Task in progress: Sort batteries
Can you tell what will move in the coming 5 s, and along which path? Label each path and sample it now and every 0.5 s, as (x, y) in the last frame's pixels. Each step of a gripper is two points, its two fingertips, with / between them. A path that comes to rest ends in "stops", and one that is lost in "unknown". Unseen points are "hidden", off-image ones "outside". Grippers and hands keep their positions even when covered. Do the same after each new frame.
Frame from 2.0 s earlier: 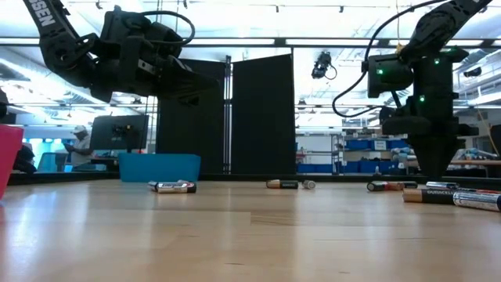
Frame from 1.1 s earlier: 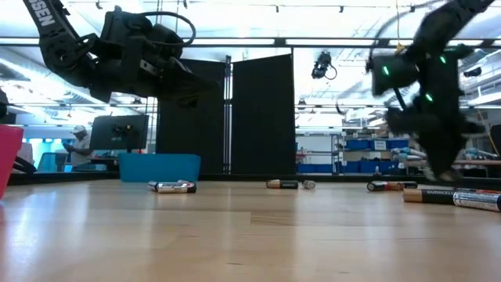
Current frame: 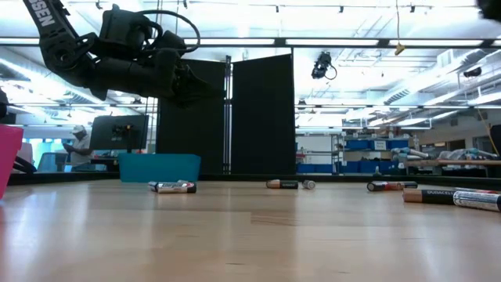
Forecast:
robot's left gripper: (225, 93)/(225, 93) (225, 93)/(225, 93) (225, 93)/(225, 93) (225, 93)/(225, 93) (225, 93)/(225, 93) (227, 90)/(227, 90) (227, 91)/(227, 90) (224, 101)/(224, 101) stops
robot's right gripper: outside outside outside outside outside outside outside outside (455, 148)/(471, 150) (471, 184)/(489, 183) (472, 193)/(489, 192)

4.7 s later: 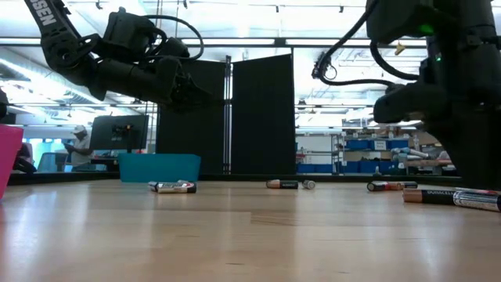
red and silver battery: (478, 194) (472, 194) (453, 174) (353, 135) (274, 96) (254, 71) (253, 64) (253, 61) (253, 59) (252, 56) (252, 54)
robot's left gripper: (224, 104)/(224, 104) (223, 105)/(223, 105) (225, 100)/(225, 100) (226, 74)/(226, 73) (226, 63)/(226, 62) (233, 60)/(233, 53) (242, 48)/(240, 39) (260, 51)/(258, 42) (259, 49)/(257, 41) (257, 42)/(255, 34) (253, 46)/(252, 39)
robot's right gripper: (474, 189)/(492, 187) (474, 204)/(491, 202) (482, 198)/(489, 196) (353, 138)/(357, 138) (256, 86)/(257, 88) (252, 71)/(253, 73) (251, 67)/(251, 68) (250, 64)/(250, 65) (250, 63)/(250, 65) (249, 59)/(250, 60) (249, 58)/(250, 60)

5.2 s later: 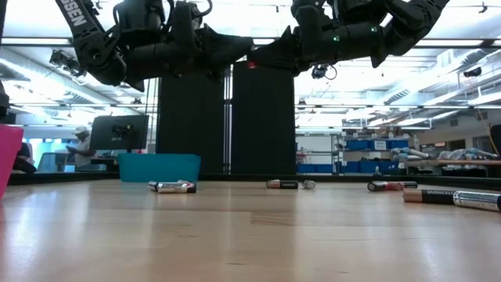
red and silver battery: (251, 53) (251, 53) (244, 42) (215, 69) (199, 101) (186, 131) hidden hidden hidden hidden hidden
robot's left gripper: (252, 42)/(251, 40) (252, 42)/(251, 39) (246, 33)/(245, 31) (221, 60)/(221, 58) (185, 115)/(187, 115) (182, 142)/(183, 142) (180, 155)/(181, 156) (183, 164)/(185, 165) (178, 172)/(180, 173) stops
robot's right gripper: (249, 58)/(249, 59) (249, 57)/(250, 60) (250, 63)/(253, 69) (259, 89)/(263, 91) (264, 101)/(268, 102) (265, 101)/(267, 103) (266, 104)/(269, 105) (266, 104)/(269, 106) (266, 104)/(269, 106) (265, 102)/(269, 105) (263, 98)/(267, 101)

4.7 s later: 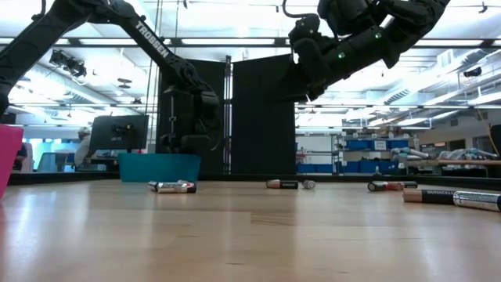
black and copper battery: (405, 186) (405, 186) (405, 186) (405, 186) (405, 186) (405, 186) (405, 186) (405, 186) (405, 181) (402, 169) (347, 123)
robot's left gripper: (180, 172)/(184, 173) (183, 158)/(187, 159) (208, 127)/(212, 127) (223, 107)/(224, 105) (218, 100)/(218, 97) (218, 100)/(218, 98) (217, 101)/(217, 99) (217, 102)/(217, 100) (217, 102)/(217, 100) (221, 80)/(221, 77) (231, 72)/(230, 68)
robot's right gripper: (263, 97)/(266, 101) (264, 100)/(267, 103) (274, 116)/(274, 117) (294, 141)/(295, 142) (353, 163)/(353, 162) (417, 168)/(406, 165) (405, 171)/(395, 169) (419, 190)/(409, 187) (421, 192)/(418, 191) (410, 171)/(408, 170) (312, 116)/(311, 117)

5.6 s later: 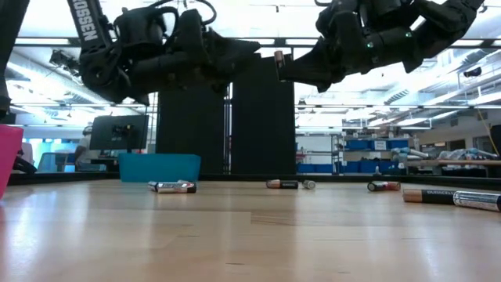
black and copper battery: (280, 67) (280, 64) (280, 63) (280, 60) (251, 44) (146, 44) hidden hidden hidden hidden hidden
robot's left gripper: (260, 55)/(258, 44) (278, 56)/(277, 44) (286, 48)/(285, 40) (287, 42)/(286, 39) (261, 25)/(258, 22) (162, 40)/(156, 37) outside outside outside outside outside
robot's right gripper: (280, 73)/(279, 75) (279, 70)/(279, 73) (279, 69)/(279, 71) (279, 68)/(279, 71) (280, 63)/(280, 67) (281, 73)/(282, 77) (281, 74)/(282, 78) (282, 76)/(283, 80) (282, 78)/(283, 82) stops

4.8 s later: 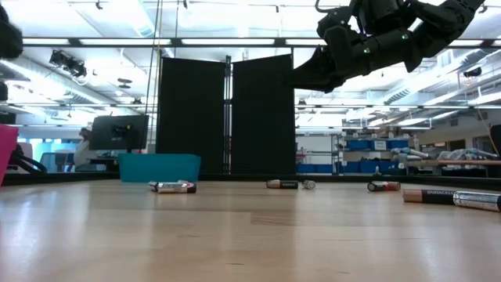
silver and black battery: (308, 184) (308, 184) (308, 184) (308, 184) (308, 184) (308, 184) (311, 184) (324, 184) (330, 149) (433, 89) hidden
robot's left gripper: outside (14, 71)/(13, 71) (156, 102)/(156, 102) (212, 92)/(212, 92) (214, 87)/(214, 87) (214, 92)/(214, 92) stops
robot's right gripper: (283, 80)/(284, 84) (283, 81)/(284, 84) (286, 88)/(286, 89) (296, 109)/(297, 110) (303, 116)/(305, 117) (302, 138)/(312, 144) (304, 174)/(317, 176) (321, 185)/(329, 184) (331, 153)/(334, 153) (428, 88)/(432, 91) outside

